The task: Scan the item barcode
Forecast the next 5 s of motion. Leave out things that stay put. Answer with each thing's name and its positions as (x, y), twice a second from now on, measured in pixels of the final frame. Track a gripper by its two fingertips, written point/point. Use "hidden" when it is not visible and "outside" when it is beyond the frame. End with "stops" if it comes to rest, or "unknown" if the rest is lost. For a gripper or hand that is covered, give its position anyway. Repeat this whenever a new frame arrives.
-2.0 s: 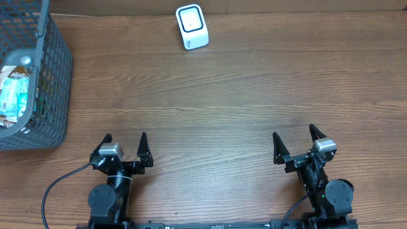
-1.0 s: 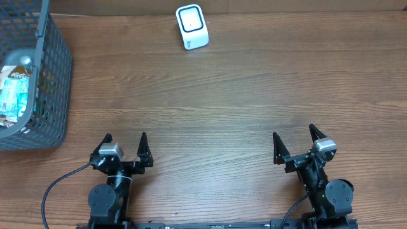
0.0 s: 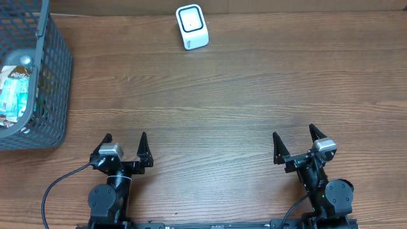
robot's left gripper: (111, 135)/(143, 133) (111, 135)/(143, 133) (111, 135)/(143, 133) (111, 135)/(143, 133) (111, 135)/(143, 133) (111, 135)/(143, 133) (111, 135)/(143, 133) (114, 130)/(147, 132) (93, 125)/(136, 135) (71, 150)/(126, 173) (34, 206)/outside

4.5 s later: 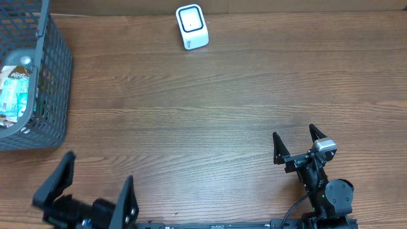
robot's left gripper: (71, 150)/(126, 173) (34, 206)/outside outside outside/(53, 111) outside outside/(48, 4) outside/(36, 41) outside outside outside outside/(15, 92)

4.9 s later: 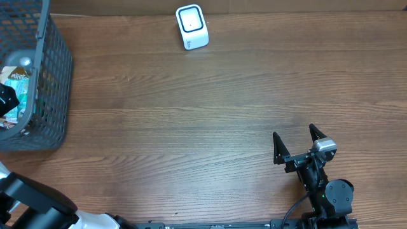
white jar with green lid: hidden hidden hidden hidden hidden hidden hidden hidden (80, 56) (170, 77) hidden
small teal tissue pack: (22, 103) hidden hidden hidden hidden hidden hidden hidden (55, 39) hidden hidden
robot's left gripper: outside/(13, 91) outside/(27, 92) (1, 105)/(33, 93) (11, 105)/(41, 94) (31, 115)/(55, 106) (18, 105)/(36, 98) outside/(5, 73) outside (71, 60)/(93, 52) (168, 81)/(188, 80) (200, 120)/(219, 123)

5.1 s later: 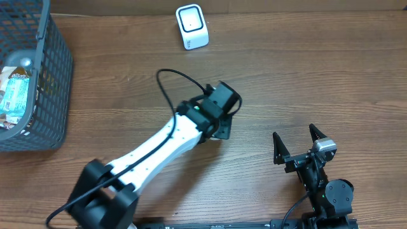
robot's left gripper: (204, 123)/(223, 126) (208, 122)/(226, 123) (216, 124)/(235, 124) (226, 122)/(245, 123) (226, 127)/(244, 127) (226, 124)/(244, 125) (229, 125)/(247, 126) (234, 128)/(252, 131) (233, 129)/(251, 132) (230, 129)/(254, 133) (227, 129)/(257, 133)

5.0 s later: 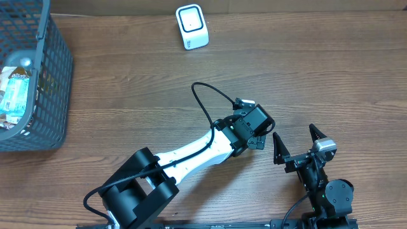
robot's left gripper: (227, 129)/(257, 133) (237, 104)/(268, 115) (228, 109)/(254, 121) (235, 122)/(252, 130) (227, 119)/(248, 127) (226, 117)/(248, 124) (229, 118)/(243, 122) (228, 122)/(241, 126) (230, 124)/(241, 128) (233, 127)/(236, 128) (236, 128)/(236, 128)

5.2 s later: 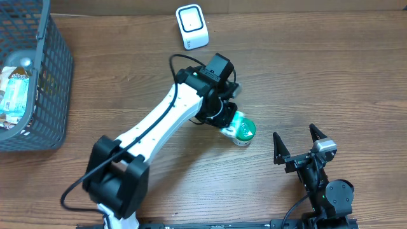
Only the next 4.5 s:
small teal tissue pack: (233, 124) hidden hidden hidden hidden hidden (205, 134) (207, 138) (210, 142) (212, 144)
robot's left gripper: (225, 124)/(225, 124) (205, 123)/(205, 123) (204, 130)/(204, 130) (199, 133)/(206, 135) (191, 117)/(207, 120) (188, 113)/(188, 113) (197, 125)/(197, 125) (205, 128)/(205, 128) (199, 136)/(200, 136) (208, 145)/(208, 145)

